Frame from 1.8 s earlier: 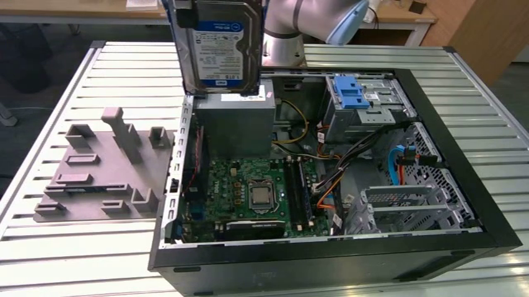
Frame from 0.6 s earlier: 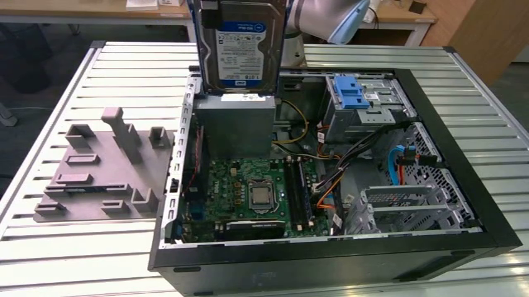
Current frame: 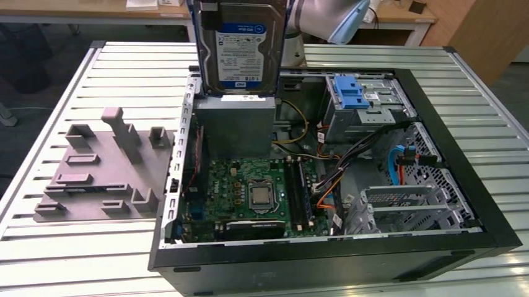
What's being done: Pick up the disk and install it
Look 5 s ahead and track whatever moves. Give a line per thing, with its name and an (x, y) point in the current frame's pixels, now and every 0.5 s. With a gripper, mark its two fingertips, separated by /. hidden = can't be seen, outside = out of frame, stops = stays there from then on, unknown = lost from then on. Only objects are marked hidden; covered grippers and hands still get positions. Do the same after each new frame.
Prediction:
hard disk in blue caddy: (240, 45) (240, 52) (251, 56) (268, 58) (275, 60) (282, 61) (290, 63) (300, 65) (308, 66) (310, 69) (312, 71)
gripper: (217, 16)/(216, 29) (216, 24)/(215, 37) (224, 27)/(224, 41) (242, 29)/(242, 42) (251, 30)/(252, 44) (257, 33)/(258, 47) (265, 35)/(267, 49) (275, 37)/(277, 50) (284, 39)/(287, 52) (288, 42)/(290, 56) (289, 45)/(291, 59)

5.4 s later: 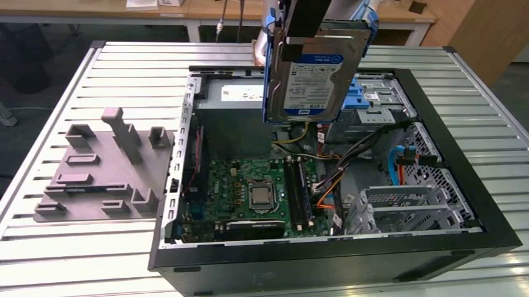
hard disk in blue caddy: (314, 73) (314, 73) (314, 73) (314, 73) (315, 76) (317, 80) (320, 83) (323, 86) (327, 89) (330, 95) (333, 103)
gripper: (289, 45)/(291, 59) (289, 45)/(291, 59) (289, 45)/(291, 59) (289, 45)/(291, 59) (289, 46)/(292, 61) (290, 51)/(293, 66) (291, 56)/(294, 71) (296, 58)/(299, 74) (302, 59)/(305, 75) (303, 65)/(306, 81) (305, 73)/(308, 90)

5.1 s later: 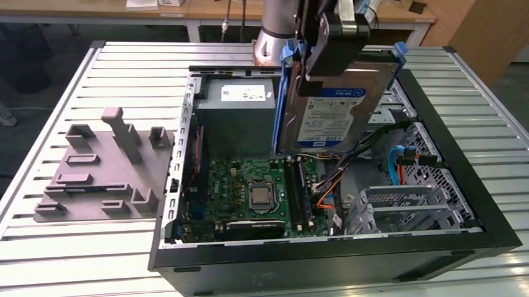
hard disk in blue caddy: (333, 105) (340, 110) (344, 113) (345, 114) (346, 115) (346, 116) (354, 122) (361, 128) (368, 133) (375, 138) (381, 142)
gripper: (305, 74)/(309, 91) (308, 81)/(312, 99) (317, 84)/(322, 102) (318, 84)/(322, 102) (318, 84)/(322, 102) (318, 85)/(323, 103) (321, 95)/(326, 115) (329, 99)/(335, 119) (336, 106)/(343, 126) (341, 110)/(348, 131) (350, 113)/(358, 134)

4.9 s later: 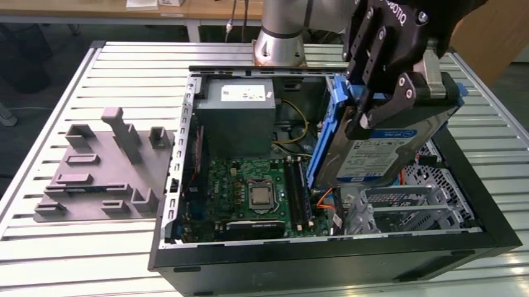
hard disk in blue caddy: (380, 142) (385, 144) (391, 147) (396, 149) (405, 150) (409, 150) (413, 150) (426, 151) (430, 154) (434, 157) (439, 158)
gripper: (350, 112)/(357, 133) (353, 117)/(360, 138) (360, 119)/(367, 140) (367, 120)/(375, 141) (376, 121)/(384, 142) (380, 122)/(390, 143) (382, 122)/(391, 143) (397, 123)/(407, 143) (402, 125)/(412, 145) (404, 128)/(415, 149) (410, 129)/(421, 150)

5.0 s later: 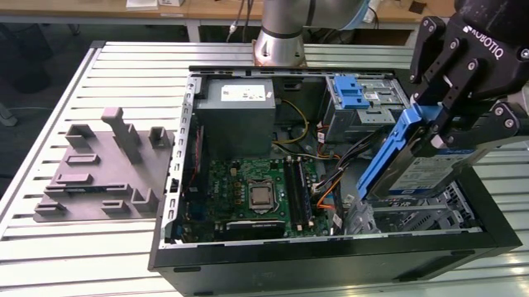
hard disk in blue caddy: (439, 158) (443, 159) (445, 160) (447, 160) (449, 161) (449, 162) (448, 163) (447, 165) (446, 166) (444, 167) (442, 169)
gripper: (410, 129)/(421, 150) (416, 131)/(427, 151) (418, 131)/(429, 152) (420, 132)/(431, 152) (422, 132)/(433, 152) (423, 132)/(433, 152) (422, 134)/(433, 154) (421, 136)/(431, 156) (420, 137)/(430, 157) (419, 139)/(429, 158) (418, 141)/(427, 160)

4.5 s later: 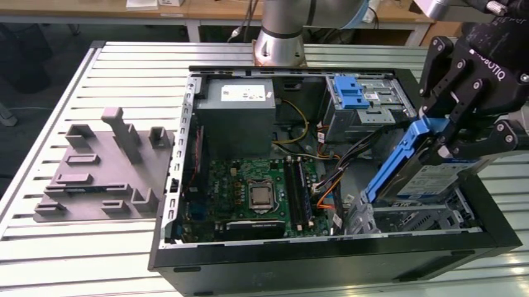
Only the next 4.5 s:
hard disk in blue caddy: (444, 167) (442, 169) (440, 171) (439, 173) (437, 175) (435, 177) (433, 179) (431, 181) (429, 183) (428, 185)
gripper: (419, 139)/(429, 158) (418, 141)/(427, 160) (416, 143)/(425, 162) (414, 145)/(423, 164) (412, 147)/(422, 167) (411, 150)/(420, 169) (409, 152)/(418, 171) (407, 154)/(416, 173) (406, 157)/(414, 176) (404, 159)/(412, 178)

